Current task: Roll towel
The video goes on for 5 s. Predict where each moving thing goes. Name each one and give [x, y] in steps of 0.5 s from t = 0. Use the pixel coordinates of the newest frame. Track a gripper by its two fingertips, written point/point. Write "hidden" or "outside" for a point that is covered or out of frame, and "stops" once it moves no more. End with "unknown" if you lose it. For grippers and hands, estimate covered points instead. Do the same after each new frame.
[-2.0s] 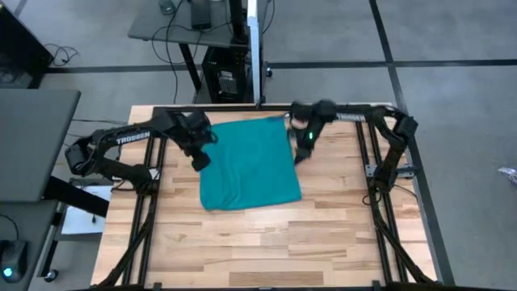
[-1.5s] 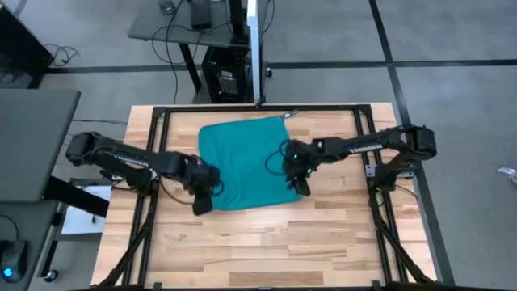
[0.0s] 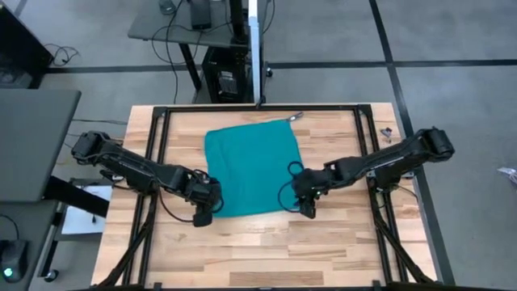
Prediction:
teal towel: [256, 170] [256, 170] [255, 170] [253, 169] [257, 171] [257, 171] [256, 171] [255, 171] [256, 175] [255, 179] [254, 183]
robot's left gripper: [212, 201]/[212, 208] [217, 179]/[219, 186] [212, 186]/[214, 193] [202, 186]/[204, 192] [214, 183]/[215, 189] [220, 200]/[221, 207] [211, 200]/[213, 207] [212, 199]/[214, 206] [221, 208]/[222, 215] [218, 229]/[218, 236] [217, 201]/[219, 208]
robot's right gripper: [293, 205]/[294, 198] [290, 187]/[292, 181] [288, 196]/[289, 189] [292, 196]/[293, 189] [285, 192]/[286, 185] [286, 204]/[287, 197] [289, 205]/[289, 198] [287, 205]/[287, 198] [283, 210]/[284, 202] [290, 225]/[291, 217] [292, 215]/[295, 208]

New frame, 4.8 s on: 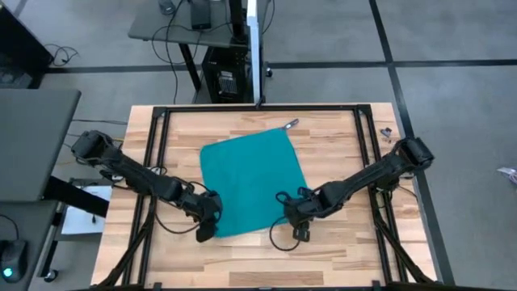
teal towel: [254, 183] [254, 183] [253, 183] [252, 185] [254, 184] [253, 185] [253, 188] [253, 190] stops
robot's left gripper: [217, 222]/[218, 229] [214, 172]/[217, 178] [210, 167]/[213, 172] [203, 178]/[208, 183] [213, 178]/[217, 184] [220, 163]/[223, 169] [220, 167]/[223, 174] [216, 170]/[218, 177] [206, 181]/[209, 187] [211, 202]/[214, 208] [216, 193]/[219, 200]
robot's right gripper: [291, 224]/[292, 217] [294, 215]/[299, 210] [288, 221]/[293, 217] [298, 210]/[302, 205] [295, 198]/[299, 193] [271, 216]/[276, 213] [273, 238]/[277, 234] [286, 212]/[291, 208] [294, 208]/[298, 203] [297, 198]/[301, 192] [284, 191]/[288, 186]

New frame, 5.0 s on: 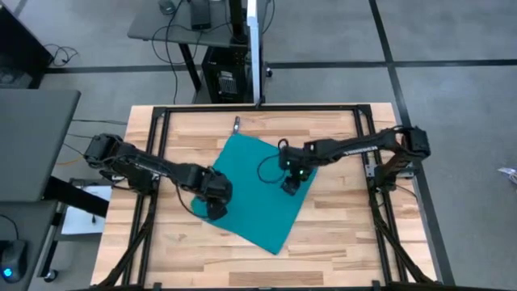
robot's left gripper: [215, 196]/[218, 202] [225, 166]/[228, 172] [218, 163]/[221, 169] [216, 176]/[218, 183] [217, 197]/[219, 204] [219, 204]/[222, 211] [219, 193]/[221, 201] [232, 191]/[233, 198] [222, 205]/[219, 218] [220, 234]/[218, 247] [222, 226]/[223, 238]
robot's right gripper: [287, 189]/[290, 184] [277, 226]/[281, 221] [277, 228]/[282, 222] [296, 187]/[301, 181] [296, 187]/[299, 182] [295, 163]/[298, 157] [294, 181]/[296, 175] [289, 216]/[289, 208] [297, 227]/[295, 212] [303, 240]/[304, 225] [307, 245]/[310, 230]

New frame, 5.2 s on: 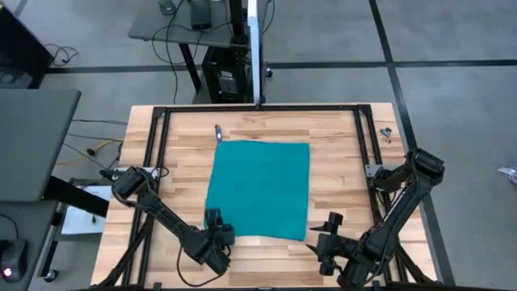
teal towel: [259, 190] [259, 190] [259, 190] [259, 190] [259, 190] [259, 191] [252, 218] [253, 222] [253, 219] [253, 217] [253, 214]
robot's left gripper: [223, 220]/[224, 231] [224, 218]/[226, 229] [224, 218]/[226, 229] [223, 214]/[225, 225] [223, 218]/[224, 229] [222, 233]/[222, 234] [219, 272]/[219, 272] [217, 274]/[217, 274] [219, 264]/[219, 264] [217, 248]/[217, 248] [219, 246]/[219, 246]
robot's right gripper: [307, 244]/[310, 229] [299, 251]/[300, 237] [293, 242]/[293, 230] [293, 236]/[293, 226] [294, 234]/[294, 227] [297, 238]/[297, 238] [306, 258]/[306, 258] [311, 263]/[311, 263] [311, 253]/[311, 253] [306, 237]/[306, 237] [305, 233]/[305, 233]

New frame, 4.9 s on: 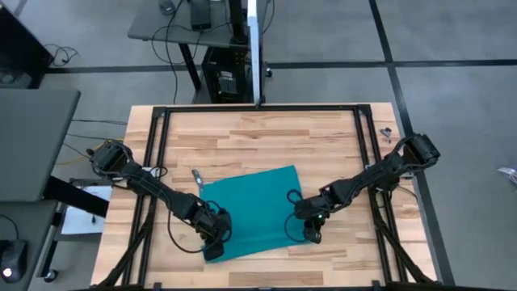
robot's left gripper: [219, 246]/[219, 246] [220, 243]/[220, 243] [219, 240]/[220, 244] [221, 240]/[222, 244] [217, 243]/[218, 247] [212, 228]/[214, 232] [220, 236]/[222, 241] [220, 236]/[222, 243] [217, 239]/[219, 245] [215, 243]/[215, 243] [212, 232]/[212, 232]
robot's right gripper: [306, 233]/[306, 233] [304, 230]/[304, 229] [299, 224]/[301, 219] [297, 220]/[297, 214] [294, 232]/[295, 226] [290, 221]/[291, 215] stops

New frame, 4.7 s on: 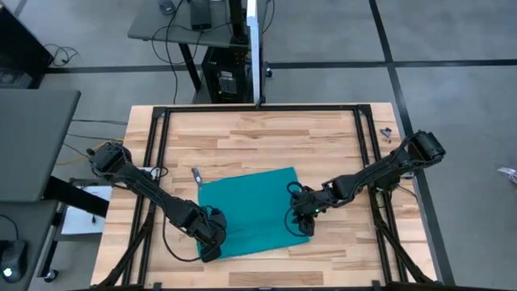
robot's left gripper: [213, 240]/[213, 240] [212, 233]/[212, 233] [213, 242]/[215, 248] [209, 249]/[211, 255] [209, 248]/[211, 253] [203, 253]/[205, 258] [218, 250]/[219, 256] [216, 247]/[216, 257] [220, 260]/[221, 269] [217, 253]/[219, 262] [215, 244]/[218, 251]
robot's right gripper: [292, 222]/[292, 216] [293, 222]/[294, 216] [298, 236]/[297, 229] [298, 234]/[298, 233] [299, 233]/[299, 233] [301, 231]/[301, 231] [296, 232]/[296, 230] [297, 255]/[293, 239] [295, 253]/[293, 237] [293, 248]/[291, 234] [291, 240]/[288, 227]

